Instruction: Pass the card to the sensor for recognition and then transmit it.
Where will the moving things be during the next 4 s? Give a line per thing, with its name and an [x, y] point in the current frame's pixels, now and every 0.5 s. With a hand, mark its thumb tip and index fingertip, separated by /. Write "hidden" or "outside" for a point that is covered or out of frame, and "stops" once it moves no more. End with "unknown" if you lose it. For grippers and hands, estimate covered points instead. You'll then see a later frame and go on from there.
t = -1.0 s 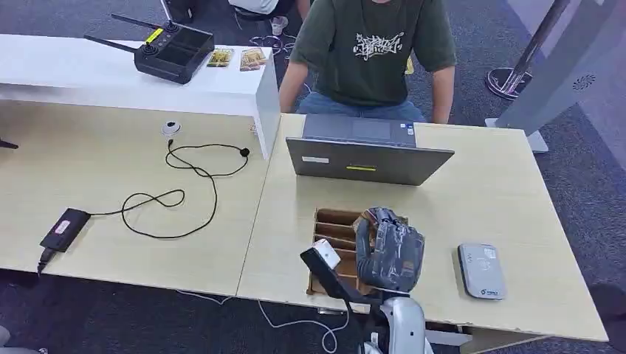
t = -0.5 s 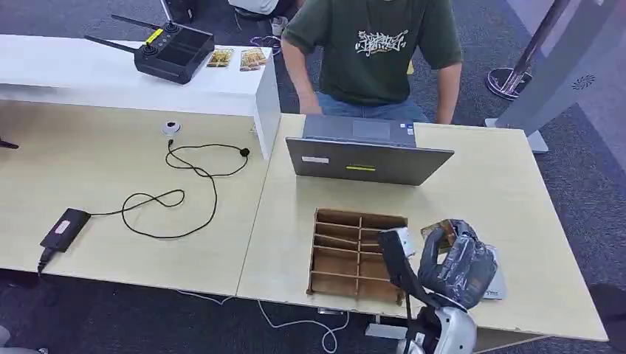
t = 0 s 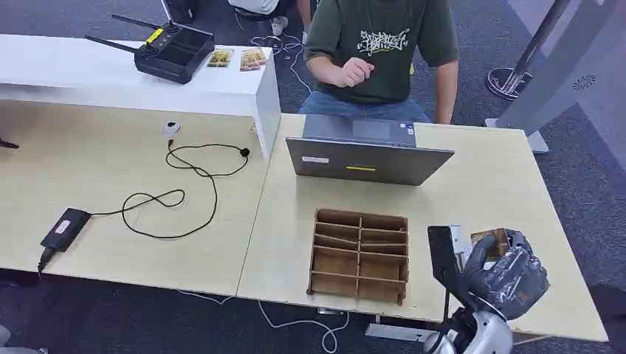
brown and gold card: [490, 243] [534, 234] [521, 189] [475, 137] [415, 100] [379, 86] [368, 80] [345, 79] [323, 78]
robot hand: [489, 239]/[510, 233] [536, 228]/[560, 227] [523, 183]/[545, 179] [476, 132]/[494, 124] [413, 96]/[427, 84] [373, 84]/[383, 70] [362, 84]/[375, 64] [347, 99]/[370, 54] [333, 113]/[365, 44]
human hand on the left: [367, 69]/[373, 66] [381, 61]/[388, 56] [401, 86]/[410, 93] [418, 97]/[412, 106] [400, 82]/[390, 87] [383, 61]/[367, 78] [372, 65]/[358, 80] [344, 66]/[334, 76] [316, 66]/[310, 73]

